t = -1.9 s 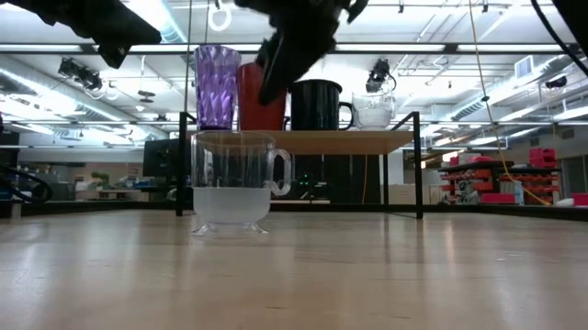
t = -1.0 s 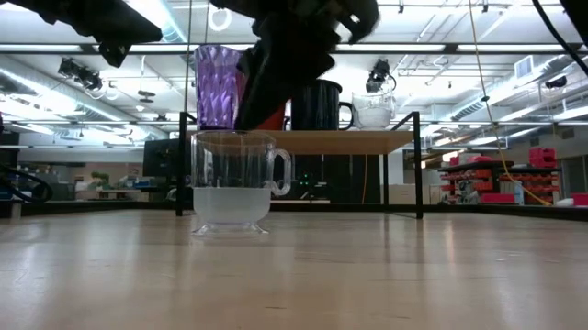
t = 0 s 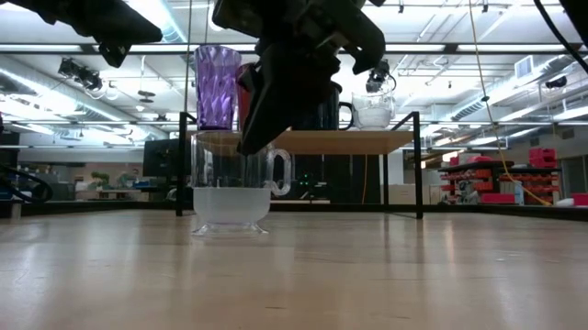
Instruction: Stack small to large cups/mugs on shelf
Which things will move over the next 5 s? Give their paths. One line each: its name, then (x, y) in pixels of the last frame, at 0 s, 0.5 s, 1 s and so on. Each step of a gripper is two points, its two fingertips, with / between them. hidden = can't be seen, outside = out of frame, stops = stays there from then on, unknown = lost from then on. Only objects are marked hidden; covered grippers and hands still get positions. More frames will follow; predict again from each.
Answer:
clear footed mug with handle: (236, 182) (269, 156) (294, 99) (314, 22) (345, 24) (367, 65) (368, 85) (369, 105) (369, 108) stops
robot's right gripper: (252, 150)/(245, 151) (267, 150)/(267, 150) (295, 39)/(295, 39) outside (344, 4)/(344, 4) (363, 45)/(363, 45) (363, 69)/(363, 69) (355, 88)/(355, 88) (359, 94)/(359, 94) stops

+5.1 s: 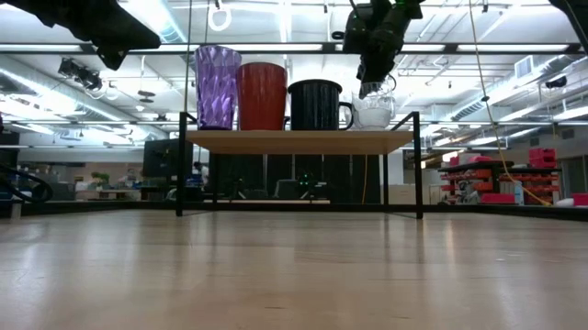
robot's left gripper: (159, 45)/(158, 42) (159, 46)/(158, 43) (159, 46)/(158, 42) (159, 46)/(158, 43) (158, 47)/(157, 44) (158, 47)/(157, 44) (159, 47)/(157, 44) (165, 45)/(165, 44) (174, 46)/(174, 45) (164, 56)/(164, 56) (154, 71)/(154, 71)
robot's right gripper: (360, 96)/(360, 96) (361, 106)/(361, 106) (363, 107)/(363, 107) (363, 106)/(362, 109) (363, 101)/(362, 105) (367, 80)/(367, 86) (374, 32)/(373, 38) (392, 4)/(391, 8) (427, 15)/(426, 19) (443, 27)/(443, 28) (453, 60)/(452, 61)

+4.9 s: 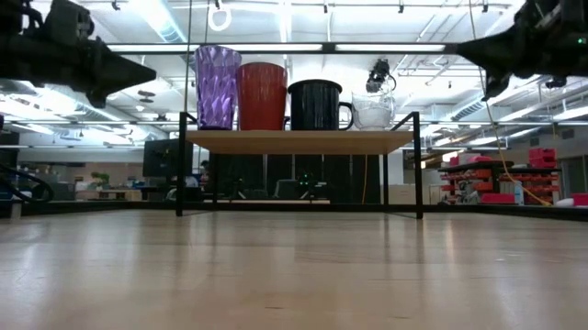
robot's left gripper: (156, 74)/(156, 74) (155, 85)/(155, 85) stops
robot's right gripper: (454, 50)/(454, 51) (451, 74)/(450, 75) (446, 81)/(445, 83) stops

